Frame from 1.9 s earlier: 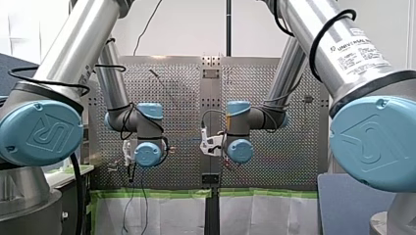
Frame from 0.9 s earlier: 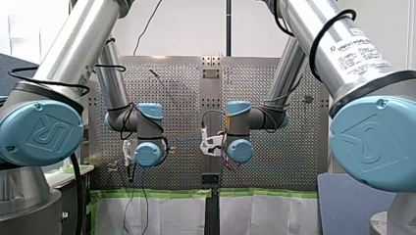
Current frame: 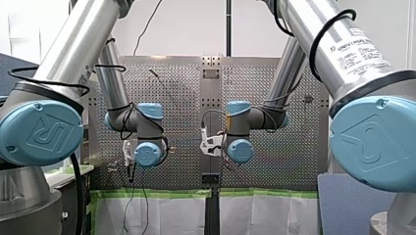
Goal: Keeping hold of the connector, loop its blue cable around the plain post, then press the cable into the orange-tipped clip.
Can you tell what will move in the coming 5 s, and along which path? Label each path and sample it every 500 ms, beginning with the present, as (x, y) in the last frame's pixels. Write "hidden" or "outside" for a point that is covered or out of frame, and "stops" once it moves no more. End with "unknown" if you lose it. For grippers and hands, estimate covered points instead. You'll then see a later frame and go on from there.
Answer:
blue cable with connector: (147, 170) (147, 170) (147, 170) (146, 172) (145, 175) (143, 179) (145, 173) (147, 166) (150, 152) (150, 136) (144, 119)
robot's left gripper: (163, 143) (163, 143) (163, 143) (163, 143) (162, 146) (157, 150) (161, 147) (159, 132) (164, 108) (158, 81) (149, 55)
robot's right gripper: (223, 138) (223, 138) (223, 138) (218, 150) (220, 165) (220, 165) (224, 165) (229, 145) (220, 113) (219, 79) (220, 44)

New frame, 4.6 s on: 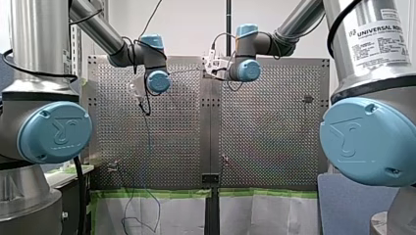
blue cable with connector: (150, 133) (143, 116) (140, 114) (137, 112) (133, 111) (131, 110) (136, 117) (137, 121) (140, 126) (143, 132) (145, 136)
robot's left gripper: (155, 76) (147, 49) (144, 50) (139, 55) (130, 51) (129, 64) (137, 77) (142, 82) (145, 98) stops
robot's right gripper: (218, 72) (220, 39) (216, 44) (214, 48) (215, 55) (218, 57) (218, 65) (216, 72) (210, 95) (210, 124) (209, 144)

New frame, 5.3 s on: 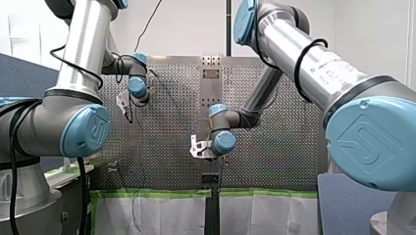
blue cable with connector: (146, 138) (148, 139) (150, 138) (153, 138) (156, 137) (156, 135) (156, 133) stops
robot's right gripper: (210, 155) (214, 170) (221, 188) (237, 215) (247, 210) (251, 208) (248, 186) (250, 168) (251, 145) (251, 155) (252, 161)

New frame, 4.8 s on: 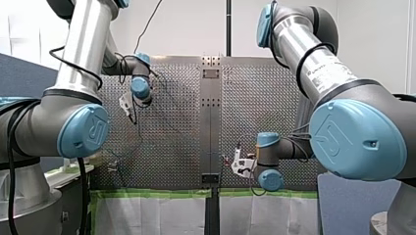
robot's left gripper: (148, 100) (145, 104) (141, 110) (138, 108) (134, 104) (135, 105) (135, 101) (135, 101) (137, 96) (135, 86) (133, 60)

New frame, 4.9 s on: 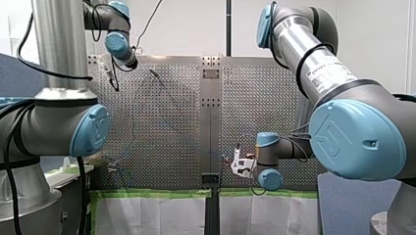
robot's left gripper: (133, 63) (140, 49) (151, 56) (146, 59) (146, 66) (144, 67) (143, 67) (148, 66) (165, 68) (174, 78) (170, 88)

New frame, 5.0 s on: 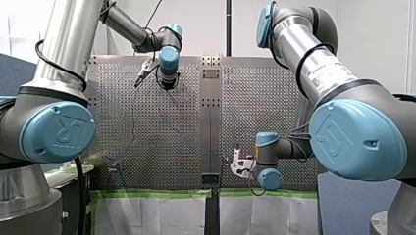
robot's left gripper: (170, 87) (168, 93) (164, 98) (162, 95) (163, 93) (159, 74) (163, 79) (163, 86) (164, 99) (163, 112) (165, 116)

